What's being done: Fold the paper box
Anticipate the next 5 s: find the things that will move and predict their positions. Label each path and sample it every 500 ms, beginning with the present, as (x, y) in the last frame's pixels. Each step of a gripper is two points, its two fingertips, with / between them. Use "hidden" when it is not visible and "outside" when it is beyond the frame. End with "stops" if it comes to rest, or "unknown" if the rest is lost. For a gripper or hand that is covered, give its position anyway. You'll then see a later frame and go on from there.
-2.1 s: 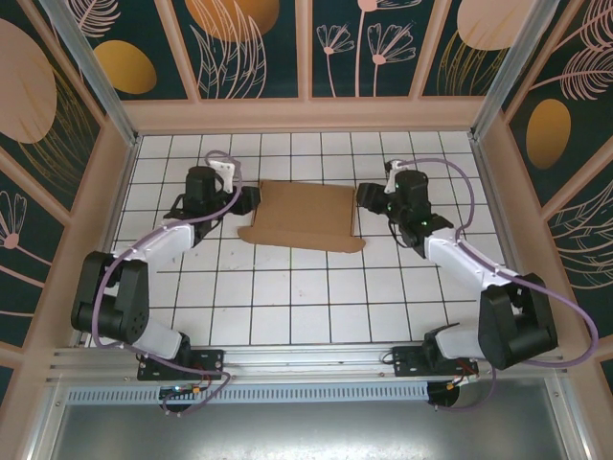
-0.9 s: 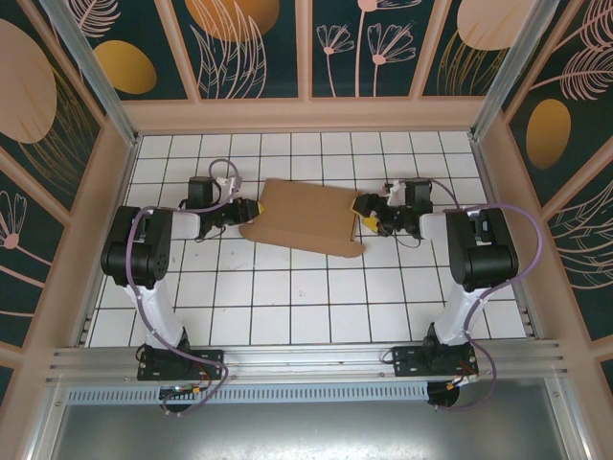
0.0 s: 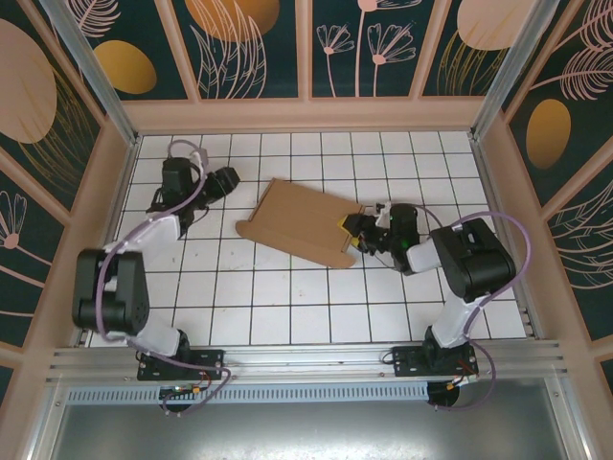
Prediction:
brown cardboard box: (304, 222) (297, 221) (296, 219) (291, 218) (293, 219) (293, 223) (289, 226) (287, 226) (287, 224) (294, 217) (300, 236)
robot's left gripper: (227, 181)/(237, 175) (260, 233)/(272, 215) (263, 238)/(273, 221) (265, 235)/(274, 221) (242, 218)/(259, 209) (267, 217)/(286, 233) (287, 232)/(292, 257) (285, 230)/(286, 256) (279, 231)/(279, 244) (288, 213)/(287, 229) (293, 234)/(293, 253)
robot's right gripper: (340, 223)/(345, 232) (332, 223)/(338, 232) (331, 224)/(337, 233) (322, 223)/(327, 233) (328, 222)/(333, 234) (331, 222)/(336, 235) (330, 221)/(335, 234) (330, 221)/(333, 234) (330, 218)/(332, 236) (363, 206)/(369, 223) (367, 189)/(377, 201)

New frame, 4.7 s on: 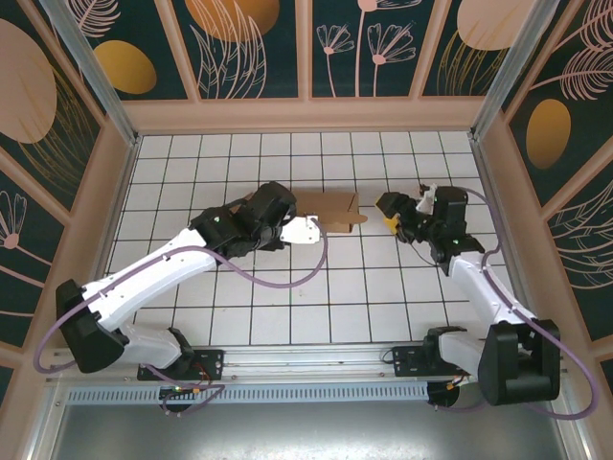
brown cardboard box: (298, 213) (301, 252) (303, 250) stops
robot's left gripper: (288, 211)/(288, 228) (296, 243)/(295, 262) (311, 241)/(310, 269) (315, 220)/(314, 257) (310, 195)/(315, 236) (279, 176)/(305, 190) (287, 188)/(287, 188) (283, 197)/(284, 197) (288, 223)/(288, 223) stops
robot's right gripper: (375, 202)/(383, 218) (349, 196)/(360, 207) (324, 221)/(335, 229) (326, 218)/(337, 226) (345, 198)/(359, 206) (356, 172)/(357, 172) (330, 201)/(330, 201) (328, 232)/(328, 232) (328, 232)/(329, 232) (358, 219)/(375, 222) (348, 230)/(361, 234)

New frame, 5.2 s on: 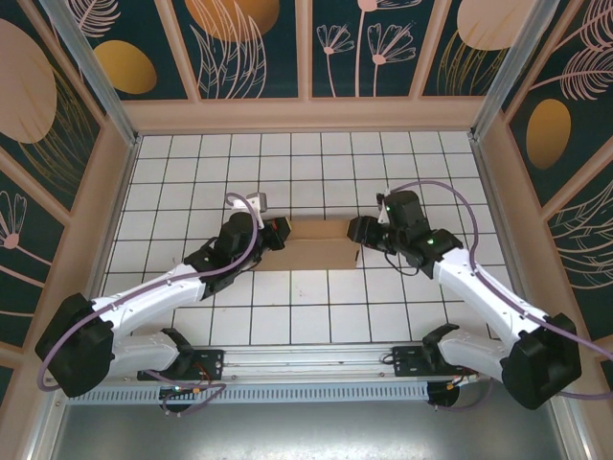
robot's left gripper: (287, 221)/(287, 221) (287, 221)/(287, 221) (287, 222)/(287, 222) (281, 223)/(287, 221) (241, 224)/(263, 218) (237, 234)/(262, 227) (246, 238)/(269, 232) (237, 234)/(262, 228) (220, 219)/(251, 213) (190, 189)/(229, 189) (212, 185)/(247, 212)
robot's right gripper: (350, 229)/(363, 233) (333, 218)/(359, 214) (320, 227)/(349, 220) (321, 226)/(350, 220) (321, 226)/(349, 222) (320, 227)/(349, 222) (320, 227)/(348, 222) (319, 228)/(348, 222) (318, 219)/(349, 211) (324, 178)/(350, 172) (324, 214)/(338, 192)

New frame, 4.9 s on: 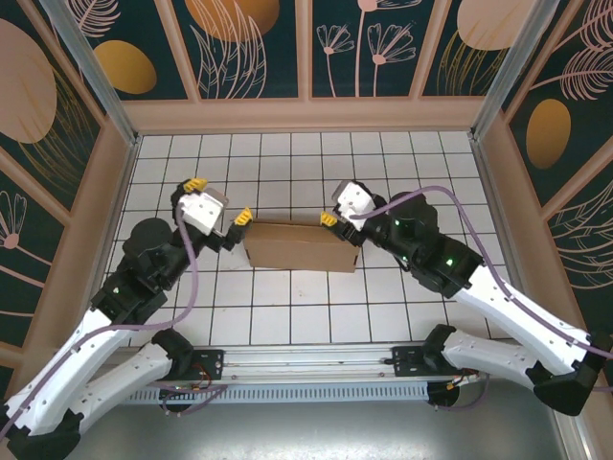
brown cardboard box: (303, 246) (303, 246) (303, 246) (303, 246) (303, 246) (303, 246) (301, 244) (299, 237) (297, 224) stops
robot's left gripper: (208, 182)/(245, 206) (218, 201)/(239, 229) (231, 206)/(243, 227) (234, 206)/(245, 224) (229, 211)/(241, 229) (233, 212)/(241, 224) (235, 211)/(239, 217) (237, 211)/(237, 211) (239, 200)/(239, 200) (241, 195)/(241, 195) (241, 185)/(241, 185)
robot's right gripper: (324, 211)/(339, 190) (367, 211)/(375, 194) (363, 221)/(369, 203) (366, 226)/(372, 210) (365, 237)/(371, 221) (364, 234)/(369, 223) (362, 230)/(363, 226) (362, 223)/(362, 223) (360, 206)/(361, 206) (357, 197)/(357, 197) (354, 195)/(354, 195)

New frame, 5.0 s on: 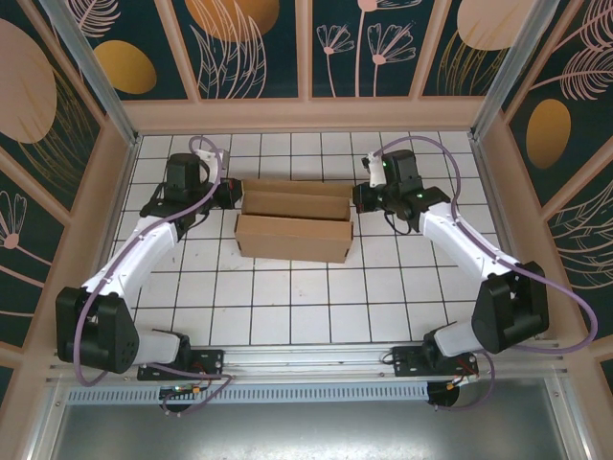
robot's left gripper: (241, 185)/(241, 185) (241, 197)/(241, 197) (243, 198)/(243, 198) (244, 197)/(245, 197) (246, 201)/(246, 201) (244, 202)/(244, 202) (244, 201)/(245, 201) (245, 209)/(245, 209) stops
robot's right gripper: (354, 195)/(354, 194) (354, 186)/(366, 184) (303, 220)/(303, 220) (297, 241)/(297, 241) (301, 219)/(301, 219) (299, 217)/(299, 217) (298, 216)/(299, 216) (298, 216)/(299, 216) (313, 200)/(321, 197) (390, 187)/(399, 179) (365, 191)/(371, 177)

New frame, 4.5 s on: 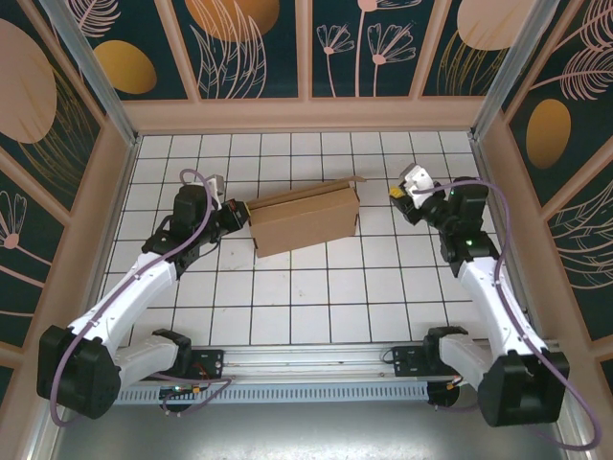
brown cardboard box: (303, 218) (303, 218) (303, 218) (302, 218) (300, 217) (300, 219) (300, 223) (299, 226) (294, 232) (289, 240) (284, 251)
robot's left gripper: (246, 208)/(246, 208) (246, 209)/(246, 209) (246, 209)/(246, 209) (246, 209)/(246, 209) (243, 207)/(244, 206) (243, 205)/(243, 205) (241, 205)/(241, 204) (241, 209)/(241, 209) (236, 211)/(236, 211) (231, 211)/(231, 211) (229, 216)/(230, 216)
robot's right gripper: (391, 187)/(399, 179) (365, 190)/(370, 178) (359, 179)/(361, 173) (356, 179)/(356, 179) (350, 177)/(350, 176) (350, 181)/(350, 181) (351, 191)/(351, 191) (351, 194)/(352, 194) (348, 202)/(348, 202) (345, 209)/(345, 209) (343, 227)/(343, 227)

